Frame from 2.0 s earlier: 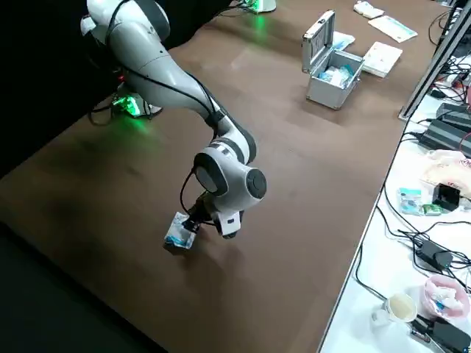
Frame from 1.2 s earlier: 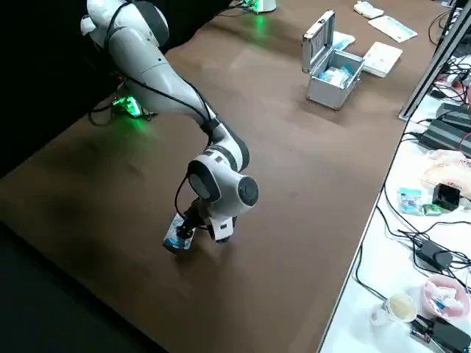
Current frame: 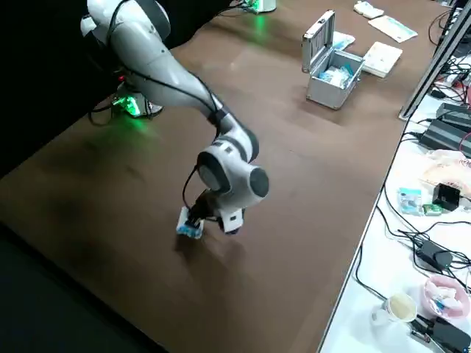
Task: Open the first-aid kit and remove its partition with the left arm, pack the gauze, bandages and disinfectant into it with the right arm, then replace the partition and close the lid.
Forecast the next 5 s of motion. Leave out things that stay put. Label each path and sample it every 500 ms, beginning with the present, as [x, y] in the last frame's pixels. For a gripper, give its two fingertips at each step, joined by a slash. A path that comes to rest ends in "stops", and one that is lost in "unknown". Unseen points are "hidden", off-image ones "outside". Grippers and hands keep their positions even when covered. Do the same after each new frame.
blue and white gauze packet: [190, 223] [236, 164] [281, 106] [314, 76] [330, 70] [335, 71] [335, 74] [336, 76] [336, 76] hidden hidden
robot's left gripper: outside outside outside outside outside outside [374, 19]/[382, 13] [371, 41]/[378, 34] [375, 50]/[382, 43] [376, 53]/[380, 48] [381, 53]/[383, 49]
robot's right gripper: [189, 215]/[190, 213] [231, 153]/[232, 151] [285, 90]/[287, 89] [326, 66]/[328, 66] [344, 66]/[346, 66] [348, 63]/[350, 63] [345, 68]/[349, 68] [343, 65]/[356, 66] [358, 68]/[371, 65] [333, 91]/[345, 88] [314, 107]/[325, 102]

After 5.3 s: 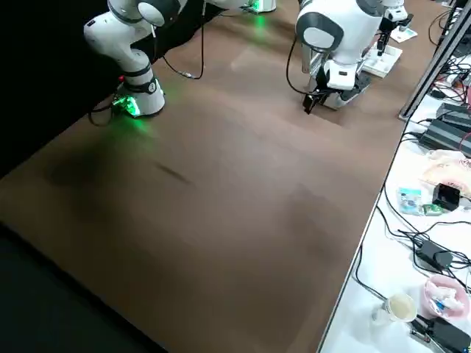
white partition tray: [381, 59] [383, 54] [384, 50] [375, 45] [365, 41] [355, 36] [352, 42] [349, 49] [346, 56] [343, 61] [340, 65]
robot's left gripper: [381, 53]/[383, 50] [379, 57]/[381, 55] [381, 49]/[381, 49] [386, 22]/[387, 22] [373, 23]/[373, 23] [355, 31]/[355, 31] [349, 37]/[349, 37] [348, 45]/[348, 45] [345, 52]/[346, 52] [344, 55]/[344, 55] [339, 60]/[339, 60]
robot's right gripper: [307, 112]/[319, 103] [290, 116]/[306, 100] [284, 106]/[298, 89] [277, 91]/[290, 73] [273, 61]/[288, 44] [258, 51]/[275, 35] stops

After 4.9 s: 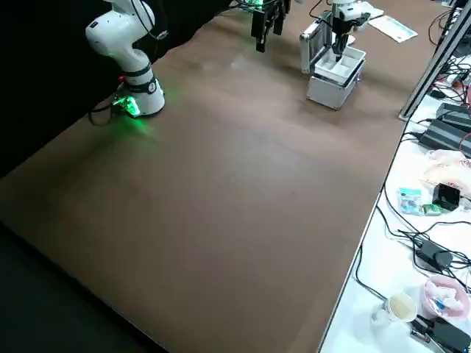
robot's left gripper: [339, 60]/[339, 59] [337, 62]/[338, 62] [337, 64]/[337, 63] [337, 66]/[337, 65] [336, 67]/[338, 65] [341, 53]/[346, 47] [346, 20]/[351, 13] outside outside [308, 22]/[308, 22] [339, 27]/[339, 27]

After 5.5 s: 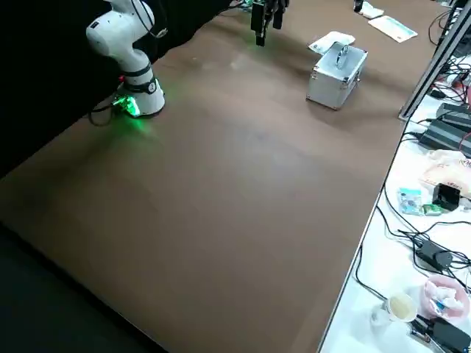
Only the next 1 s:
robot's left gripper: [359, 6]/[360, 4] outside outside

